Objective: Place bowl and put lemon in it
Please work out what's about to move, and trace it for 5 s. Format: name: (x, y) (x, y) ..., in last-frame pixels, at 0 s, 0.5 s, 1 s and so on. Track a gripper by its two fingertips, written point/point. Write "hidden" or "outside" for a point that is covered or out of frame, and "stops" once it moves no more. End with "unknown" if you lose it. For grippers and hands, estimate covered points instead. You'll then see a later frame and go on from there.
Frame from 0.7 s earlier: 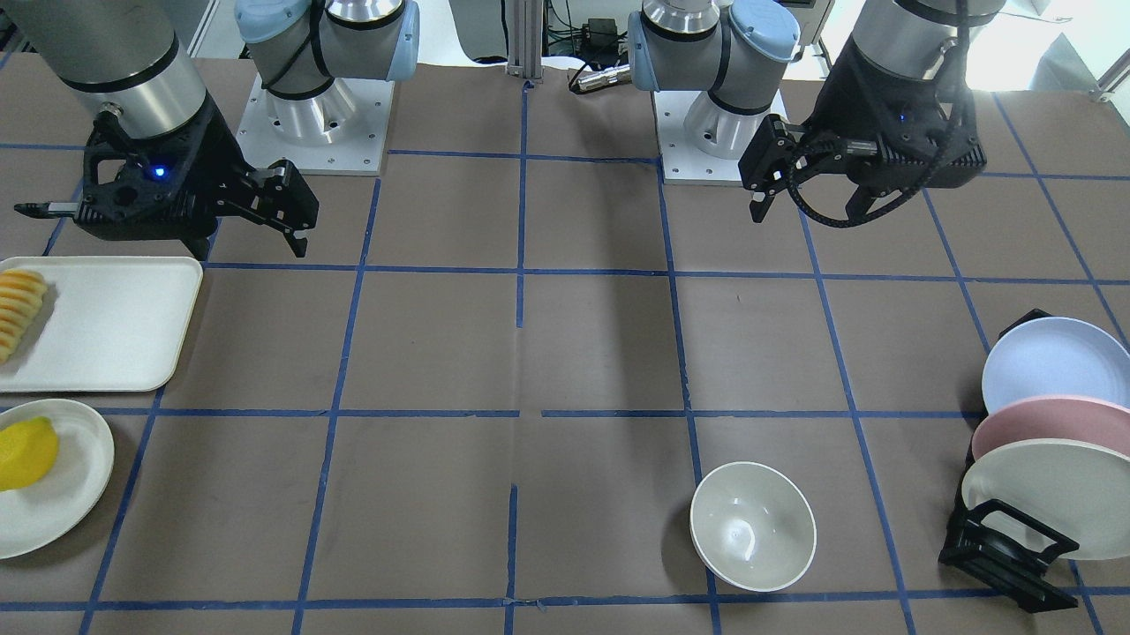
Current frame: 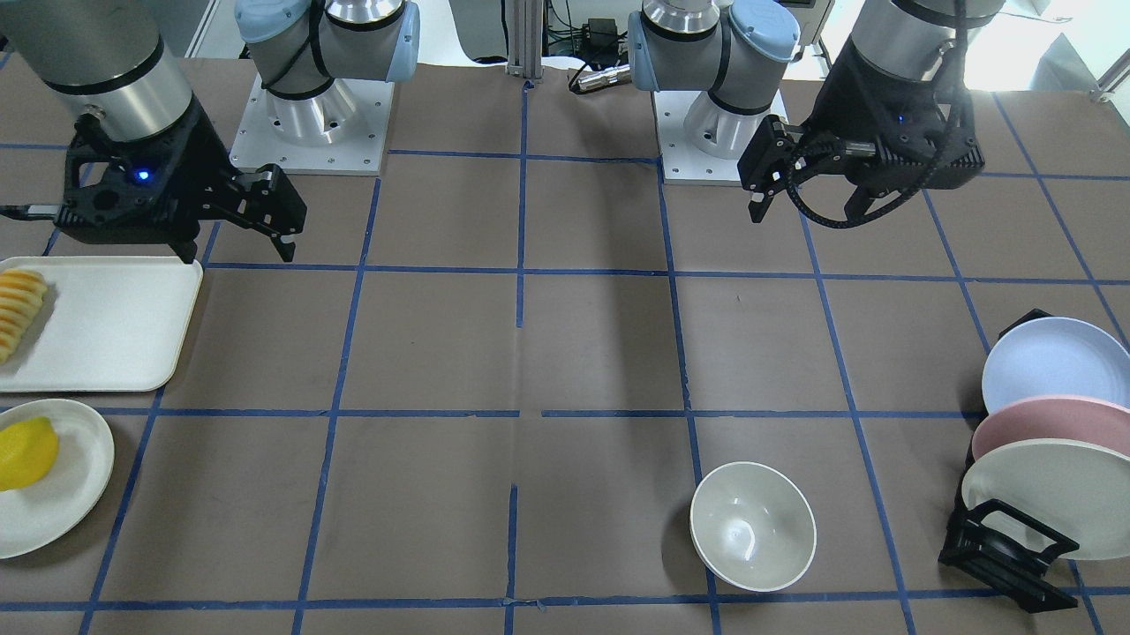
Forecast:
white bowl: (752, 526) (752, 526) (752, 526) (752, 526) (752, 526) (693, 485) (624, 436) (558, 392) (535, 398) (516, 404) (516, 404)
yellow lemon: (21, 453) (21, 453) (21, 453) (22, 454) (24, 455) (60, 432) (101, 405) (147, 381) (239, 401) (332, 418) (422, 422)
robot's left gripper: (843, 219)/(756, 218) (842, 223)/(755, 222) (850, 347)/(764, 347) (875, 491)/(801, 492) (835, 511)/(773, 511) (801, 518)/(774, 516) (759, 483)/(759, 483) (605, 399)/(605, 399) (569, 399)/(569, 399) (584, 410)/(561, 408) (698, 379)/(627, 372)
robot's right gripper: (286, 256)/(196, 257) (127, 314)/(39, 302) (50, 404)/outside (57, 445)/outside (60, 450)/(7, 452) (43, 434)/outside (44, 398)/outside (189, 367)/(129, 372) (281, 367)/(224, 371) (362, 403)/(309, 406) (460, 407)/(410, 409)

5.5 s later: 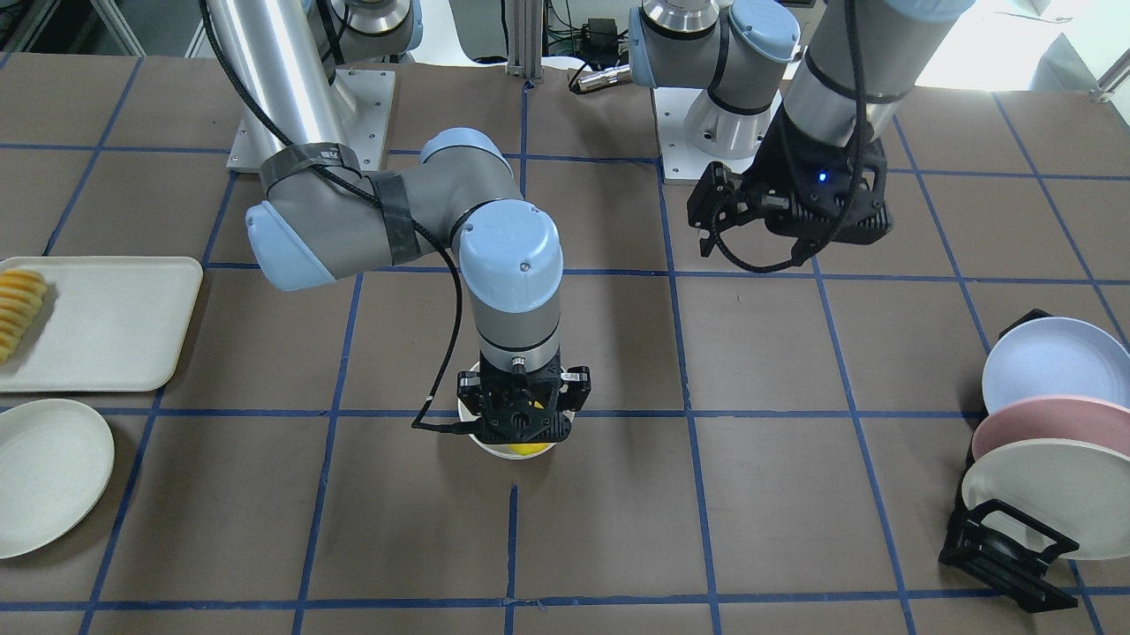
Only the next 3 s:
robot's left gripper: (786, 266)/(704, 258) (801, 240)/(716, 233) (812, 240)/(727, 234) (850, 248)/(764, 244) (844, 249)/(757, 244) (813, 247)/(726, 240) (814, 244)/(726, 236)
robot's right gripper: (547, 415)/(502, 417) (540, 396)/(498, 397) (545, 394)/(490, 396) (506, 358)/(426, 356) (382, 292)/(292, 279) (354, 247)/(266, 230) (298, 253)/(208, 245)

